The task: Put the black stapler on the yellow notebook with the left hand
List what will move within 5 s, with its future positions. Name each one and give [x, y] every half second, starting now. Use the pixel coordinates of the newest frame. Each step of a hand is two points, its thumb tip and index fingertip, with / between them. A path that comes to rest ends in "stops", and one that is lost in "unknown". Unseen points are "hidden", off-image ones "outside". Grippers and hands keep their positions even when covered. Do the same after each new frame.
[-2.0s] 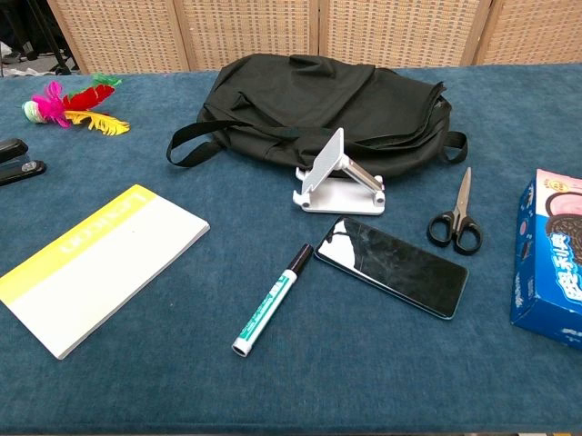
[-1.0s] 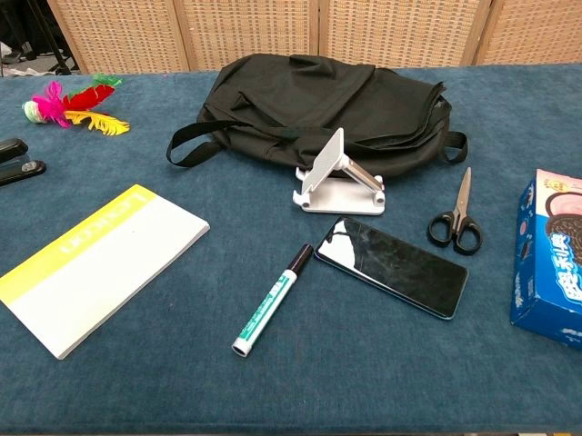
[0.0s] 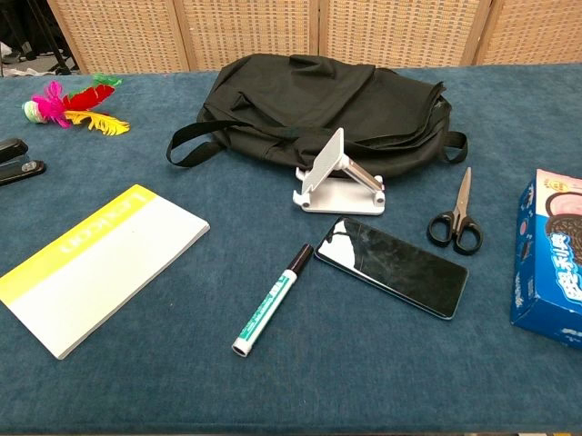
black stapler: [11, 163] [11, 163] [11, 163] [11, 163] [11, 163] [12, 164] [14, 163] [18, 159] [24, 143] [32, 127] [58, 116]
left five-fingered robot hand: outside outside outside outside outside outside outside [0, 156]/[4, 144] [1, 144]/[17, 126] [12, 125]/[32, 109] [42, 116]/[64, 100]

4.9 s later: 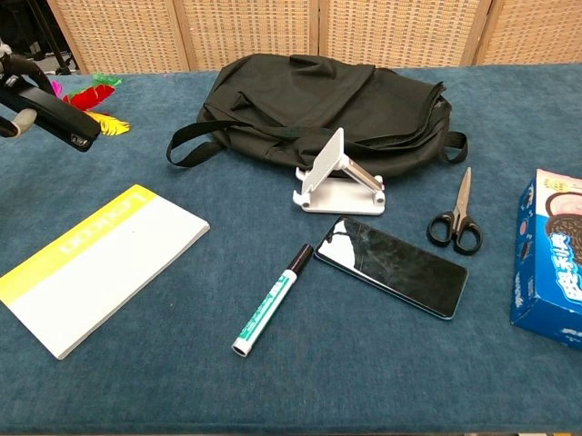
black stapler: [47, 113] [100, 128] [94, 158] [78, 199] [73, 219] [78, 228] [67, 245] [67, 251] stops
left five-fingered robot hand: [32, 113]/[54, 97] [82, 129]/[106, 111] [73, 158]/[104, 128] [57, 200]/[92, 166] [52, 219]/[88, 185] [56, 229]/[91, 193] [41, 244]/[75, 210] [44, 257]/[75, 210] [42, 271]/[79, 203] [33, 270]/[75, 173] [0, 218]/[1, 120]

